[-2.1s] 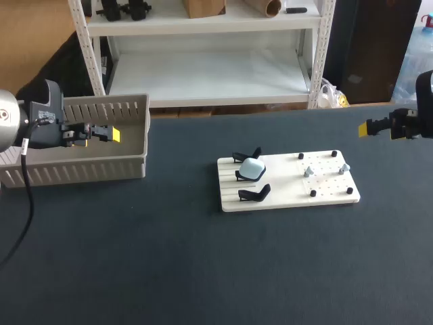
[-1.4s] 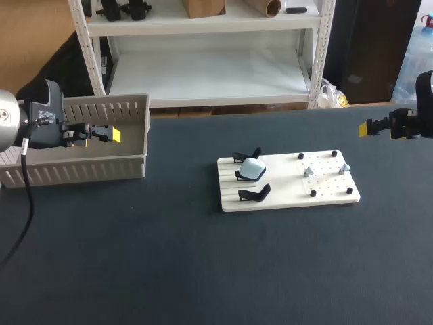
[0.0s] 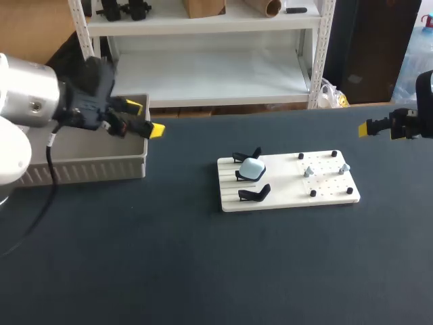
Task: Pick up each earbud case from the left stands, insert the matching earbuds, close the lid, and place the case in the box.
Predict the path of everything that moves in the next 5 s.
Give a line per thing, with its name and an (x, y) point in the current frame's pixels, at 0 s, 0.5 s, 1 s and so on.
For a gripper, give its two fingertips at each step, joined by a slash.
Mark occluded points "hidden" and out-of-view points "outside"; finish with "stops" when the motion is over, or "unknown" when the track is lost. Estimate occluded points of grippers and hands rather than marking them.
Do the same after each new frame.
robot's left gripper: (142, 111)/(161, 130) (173, 129)/(182, 154) (203, 142)/(206, 169) (227, 155)/(228, 173) (235, 163)/(236, 177) (238, 165)/(238, 177) (241, 165)/(241, 176) (245, 165)/(246, 173) stops

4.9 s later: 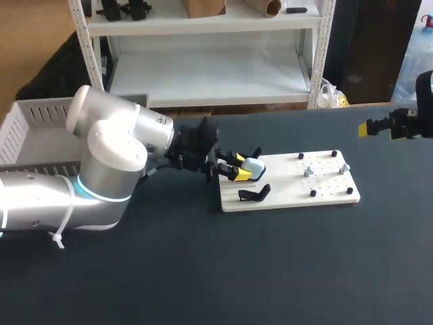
light blue earbud case: (252, 169) (252, 168) (252, 169) (252, 169) (252, 169) (253, 169) (247, 157) (242, 148) (242, 151) (246, 154) (254, 150)
robot's left gripper: (248, 166)/(249, 175) (246, 165)/(248, 173) (247, 166)/(248, 176) (247, 165)/(249, 174) (248, 167)/(249, 176) (248, 168)/(249, 175) (244, 157)/(244, 164) (238, 149)/(238, 156) (238, 150)/(238, 157) (243, 154)/(243, 161) (255, 151)/(255, 159)
robot's right gripper: (362, 133)/(391, 135) (362, 133)/(391, 135) (362, 133)/(391, 135) (362, 133)/(391, 135) (362, 133)/(391, 135) (362, 133)/(391, 135) (362, 133)/(391, 135) (362, 133)/(391, 135) (362, 133)/(391, 135) (355, 135)/(384, 134) (333, 153)/(360, 144)

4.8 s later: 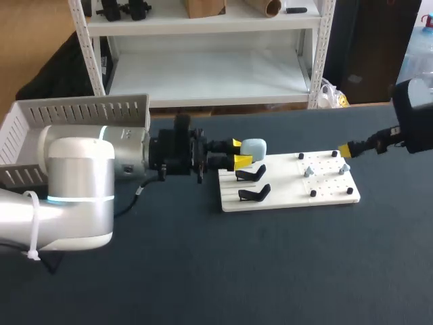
robot's right gripper: (343, 152)/(369, 143) (317, 162)/(344, 153) (297, 168)/(324, 161) (275, 170)/(302, 162) (265, 165)/(292, 158) (262, 162)/(289, 156) (261, 160)/(289, 154) (261, 158)/(288, 152) (261, 150)/(289, 145) (287, 134)/(315, 123) (336, 155)/(366, 141)

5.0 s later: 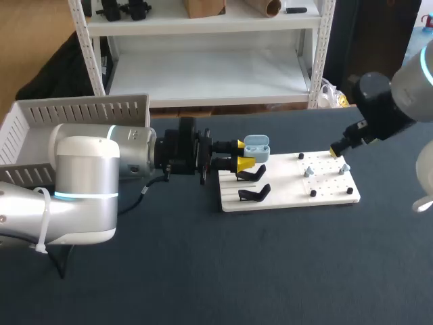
robot's right gripper: (336, 155)/(366, 141) (346, 164)/(360, 157) (343, 173)/(364, 163) (341, 169)/(357, 162) (343, 172)/(357, 165) (344, 172)/(356, 167) (345, 172)/(353, 168) (347, 170)/(352, 168) (346, 160)/(351, 157) (326, 153)/(333, 150) (306, 151)/(313, 147)

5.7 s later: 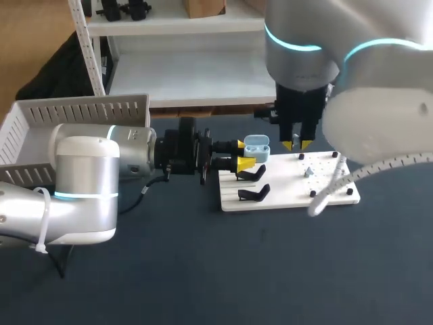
light blue earbud: (295, 141) (292, 138) (285, 136) (270, 133) (268, 135) (267, 132) (265, 131) (263, 136) (261, 140) (260, 143) (260, 144)
robot's right gripper: (294, 146)/(302, 145) (291, 142)/(298, 143) (280, 136)/(287, 139) (270, 134)/(277, 137) (272, 139)/(278, 142) (269, 133)/(274, 136) (267, 134)/(273, 137) (264, 138)/(270, 141) (262, 141)/(268, 144) (261, 143)/(267, 146) (262, 145)/(268, 148)

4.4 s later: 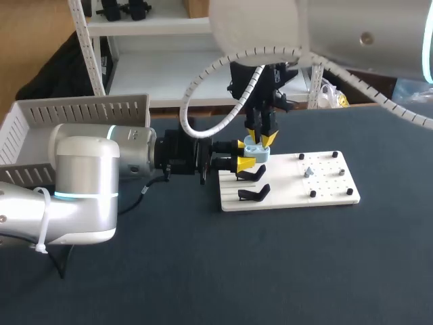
robot's right gripper: (261, 144)/(267, 146) (262, 145)/(267, 147) (263, 145)/(268, 148) (263, 146)/(269, 148) (262, 148)/(267, 150) (255, 144)/(268, 150) (264, 122)/(277, 128) (300, 111)/(317, 119) (312, 134)/(329, 144) (314, 151)/(331, 164) (305, 161)/(328, 174)

